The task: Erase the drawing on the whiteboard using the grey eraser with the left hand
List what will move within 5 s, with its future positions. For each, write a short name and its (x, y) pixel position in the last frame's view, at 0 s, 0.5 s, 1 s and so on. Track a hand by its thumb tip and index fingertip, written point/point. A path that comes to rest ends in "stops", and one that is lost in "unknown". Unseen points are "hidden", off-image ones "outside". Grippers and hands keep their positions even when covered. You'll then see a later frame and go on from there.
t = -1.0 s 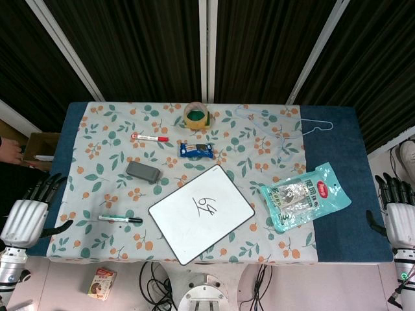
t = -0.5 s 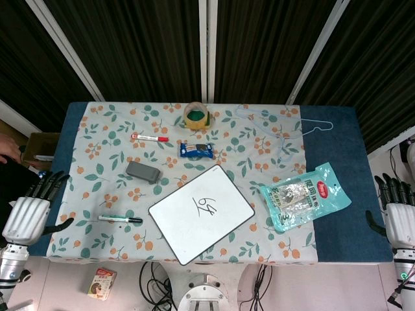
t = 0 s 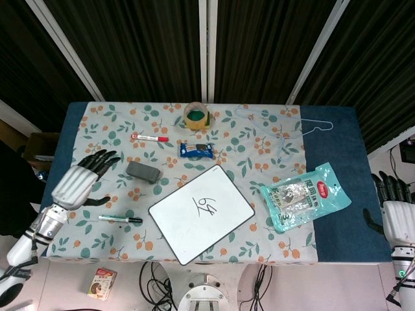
grey eraser: (143, 172) (143, 172) (143, 172) (143, 172) (143, 172) (143, 172) (157, 176) (178, 197) (194, 215) (197, 218) (200, 214)
left robot hand: (110, 198)/(121, 158) (142, 189)/(159, 160) (141, 183)/(156, 160) (140, 181)/(152, 162) (141, 179)/(149, 164) (141, 179)/(149, 164) (154, 184)/(162, 168) (175, 205)/(184, 189) (189, 223)/(200, 207) (192, 226)/(204, 211) (196, 221)/(207, 206)
right robot hand: (365, 209)/(372, 174) (380, 213)/(393, 178) (383, 213)/(396, 178) (382, 214)/(395, 178) (381, 212)/(393, 178) (381, 212)/(392, 178) (381, 212)/(392, 178) (382, 213)/(395, 178) (386, 214)/(399, 179) (388, 214)/(402, 179) (391, 213)/(407, 179)
human hand: outside (15, 135)/(22, 136) (6, 174)/(8, 182) (2, 174)/(1, 183) (3, 130)/(2, 138) (10, 126)/(17, 128) (4, 158)/(13, 158) (2, 163)/(6, 169) (3, 152)/(6, 159) (5, 140)/(12, 141) (3, 147)/(10, 147)

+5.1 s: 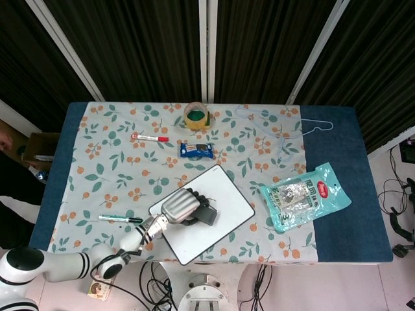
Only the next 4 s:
grey eraser: (201, 213) (202, 205) (204, 199) (205, 198) (208, 213) (195, 216) (155, 176) (134, 167) (134, 171)
left robot hand: (197, 220)/(208, 205) (198, 213)/(209, 197) (200, 207)/(210, 191) (203, 205)/(211, 189) (204, 220)/(215, 205) (191, 223)/(202, 208) (155, 185)/(160, 168) (135, 176)/(140, 154) (131, 183)/(136, 149)
human hand: (3, 149)/(10, 149) (2, 163)/(8, 163) (3, 155)/(10, 156) (4, 148)/(11, 149) (2, 161)/(8, 161) (4, 160)/(12, 161) (4, 147)/(10, 147) (2, 148)/(7, 148) (1, 158)/(7, 158)

